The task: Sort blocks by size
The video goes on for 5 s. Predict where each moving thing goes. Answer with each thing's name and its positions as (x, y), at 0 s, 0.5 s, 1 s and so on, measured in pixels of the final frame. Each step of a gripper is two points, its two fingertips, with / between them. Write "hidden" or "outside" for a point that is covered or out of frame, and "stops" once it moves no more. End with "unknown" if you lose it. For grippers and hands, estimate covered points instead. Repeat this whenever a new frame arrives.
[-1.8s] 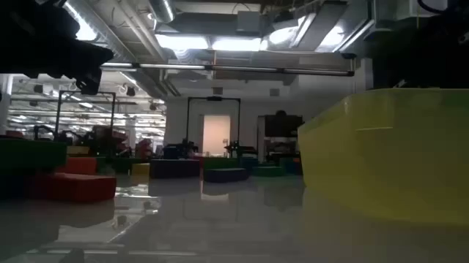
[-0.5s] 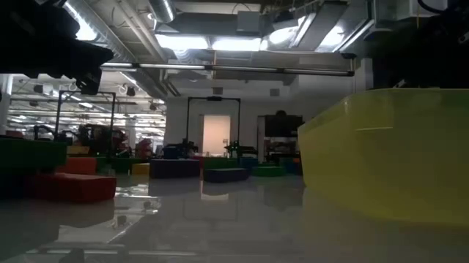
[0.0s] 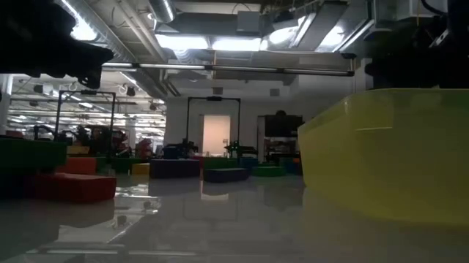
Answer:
robot's right gripper: (369, 65)/(368, 66) (367, 53)/(365, 61) (351, 43)/(352, 52) (312, 93)/(316, 93) (295, 134)/(294, 130) (298, 148)/(296, 144) (300, 150)/(297, 147) (301, 159)/(298, 155) (301, 161)/(298, 156) (304, 158)/(297, 152) (308, 148)/(305, 140)

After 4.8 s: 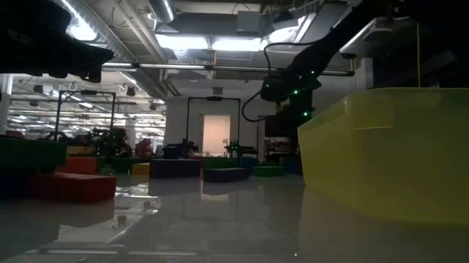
small orange block: hidden hidden hidden hidden hidden hidden hidden hidden hidden (282, 107) (287, 63)
robot's right gripper: (305, 153)/(298, 146) (284, 137)/(292, 134) (278, 145)/(290, 145) (277, 144)/(289, 145) (279, 148)/(292, 149) (279, 152)/(291, 152) (278, 154)/(291, 155) (281, 160)/(291, 160) (279, 150)/(284, 150) (286, 99)/(291, 101) (275, 55)/(277, 61)

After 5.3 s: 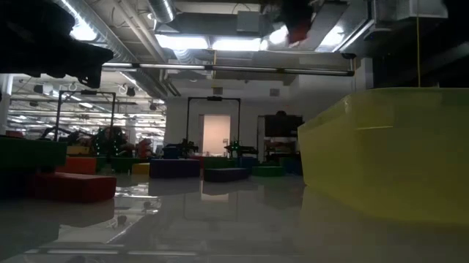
robot's left gripper: (112, 59)/(112, 59) (112, 59)/(112, 59) (112, 59)/(112, 59) (114, 44)/(114, 44) (122, 49)/(122, 49) (145, 29)/(145, 29) (192, 42)/(192, 41) (190, 91)/(191, 92) (178, 111)/(174, 115) (176, 117)/(171, 121) (177, 137)/(167, 146)
robot's right gripper: (298, 22)/(298, 29) (456, 27)/(454, 34) outside outside outside outside outside outside/(462, 59) outside/(452, 60) outside/(452, 60) outside/(447, 54)

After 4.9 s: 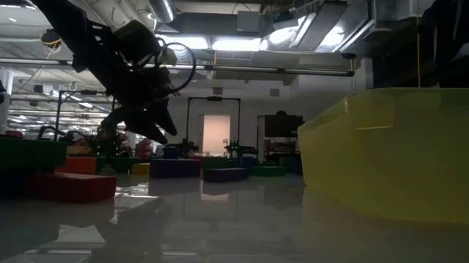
robot's left gripper: (175, 136)/(166, 144) (177, 144)/(167, 153) (181, 152)/(170, 162) (179, 157)/(172, 163) (190, 141)/(187, 146) (172, 145)/(174, 148) (165, 142)/(168, 146) (159, 150)/(164, 152) (159, 151)/(163, 153) (161, 150)/(165, 152) (165, 148)/(168, 151)
robot's right gripper: outside/(448, 56) (468, 27)/(445, 52) (460, 27)/(439, 52) stops

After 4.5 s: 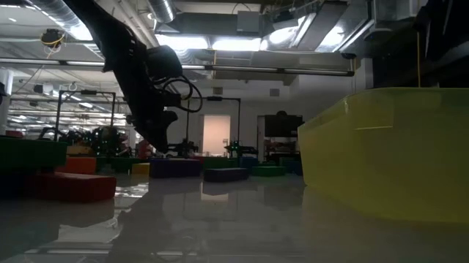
robot's left gripper: (161, 150)/(165, 152) (165, 148)/(168, 151) (163, 146)/(170, 151) (156, 149)/(164, 154) (153, 159)/(160, 165) (160, 163)/(162, 166) (239, 106)/(243, 100) (392, 7)/outside outside outside outside
robot's right gripper: (459, 28)/(438, 52) (459, 28)/(439, 52) (459, 28)/(439, 52) (459, 28)/(439, 52) (459, 28)/(438, 52) (460, 29)/(439, 53) (463, 32)/(434, 53) outside/(402, 16) outside outside outside/(392, 4)

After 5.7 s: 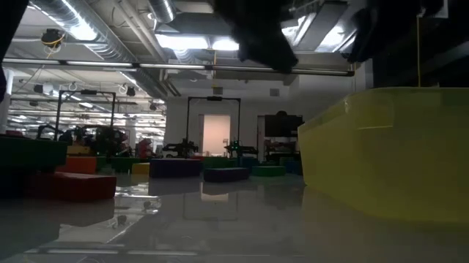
robot's left gripper: (287, 70)/(291, 63) (252, 97)/(255, 93) (239, 112)/(244, 110) (239, 112)/(243, 111) (239, 112)/(243, 111) (239, 112)/(243, 112) (237, 114)/(241, 113) (238, 113)/(242, 113) (250, 103)/(256, 99) (254, 98)/(262, 93) (279, 106)/(290, 99)
robot's right gripper: (361, 59)/(351, 60) (330, 108)/(323, 106) (308, 143)/(321, 145) (310, 149)/(325, 151) (309, 148)/(324, 149) (311, 156)/(326, 156) (313, 169)/(324, 169) (326, 159)/(329, 160) (339, 99)/(340, 103) (368, 75)/(365, 80) (376, 60)/(374, 65)

